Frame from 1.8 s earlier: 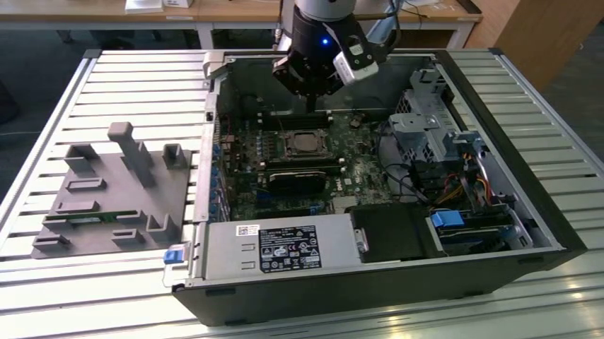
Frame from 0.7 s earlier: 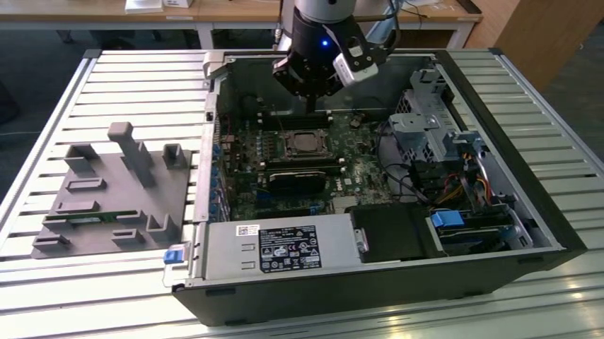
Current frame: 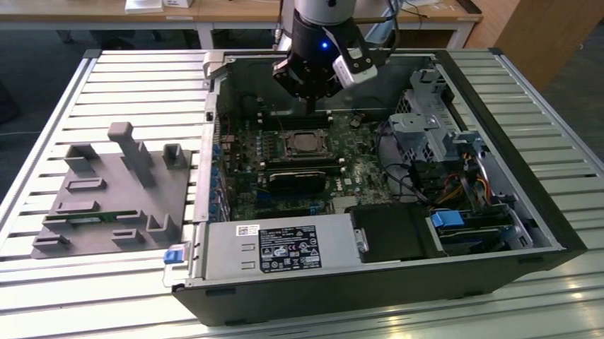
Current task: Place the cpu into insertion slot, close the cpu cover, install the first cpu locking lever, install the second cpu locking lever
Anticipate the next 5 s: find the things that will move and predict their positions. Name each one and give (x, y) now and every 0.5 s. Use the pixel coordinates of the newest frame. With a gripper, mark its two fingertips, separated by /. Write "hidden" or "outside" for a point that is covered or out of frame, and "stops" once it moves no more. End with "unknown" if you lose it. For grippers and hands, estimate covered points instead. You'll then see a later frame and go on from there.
gripper: (308, 118)/(308, 118) (308, 118)/(308, 118) (308, 120)/(308, 120) (306, 120)/(306, 120) (305, 121)/(305, 121) (304, 124)/(304, 124) (303, 124)/(303, 124) (303, 125)/(302, 125) (301, 125)/(301, 125) stops

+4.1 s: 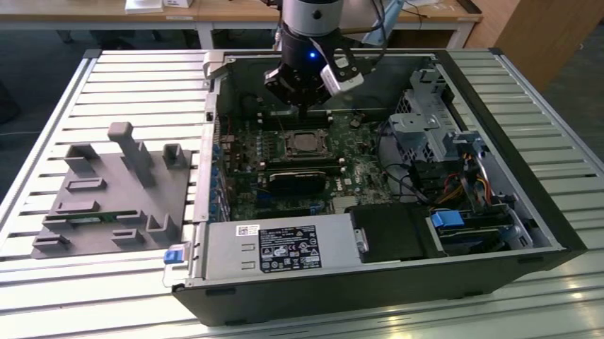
gripper: (301, 124)/(301, 124) (298, 125)/(298, 125) (297, 124)/(297, 124) (295, 124)/(295, 124) (294, 124)/(293, 124) (293, 124)/(293, 124) (292, 124)/(292, 124) (285, 123)/(285, 123) stops

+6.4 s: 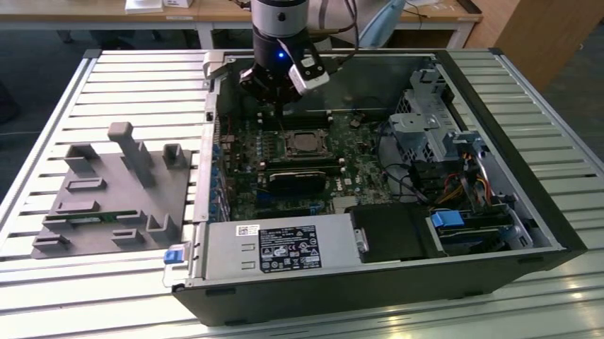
metal cpu locking lever: (280, 122) (280, 122) (280, 122) (280, 122) (280, 122) (280, 122) (281, 122) (281, 122) (283, 123) (289, 123) (294, 123)
gripper: (279, 122)/(279, 122) (277, 121)/(276, 121) (274, 121)/(274, 121) (273, 121)/(273, 121) (271, 121)/(271, 121) (270, 121)/(270, 121) (269, 119)/(269, 119) (269, 118)/(269, 118) (272, 118)/(272, 118) (282, 118)/(282, 118) (293, 117)/(292, 117)

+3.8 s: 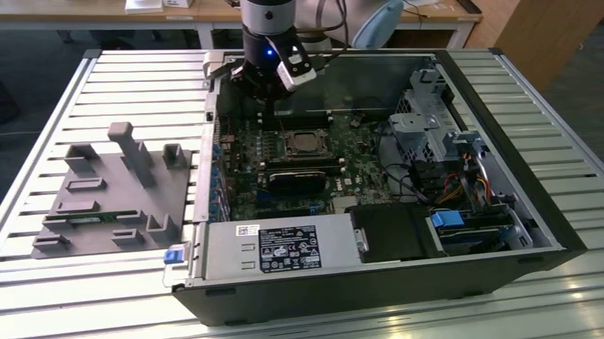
metal cpu locking lever: (281, 122) (287, 123) (292, 123) (298, 123) stops
gripper: (270, 118)/(270, 118) (278, 118)/(277, 118) (288, 117)/(288, 117) (295, 117)/(294, 117) (295, 116)/(294, 116) (295, 118)/(295, 118) (299, 119)/(298, 119) (300, 119)/(300, 119) (303, 121)/(302, 121) stops

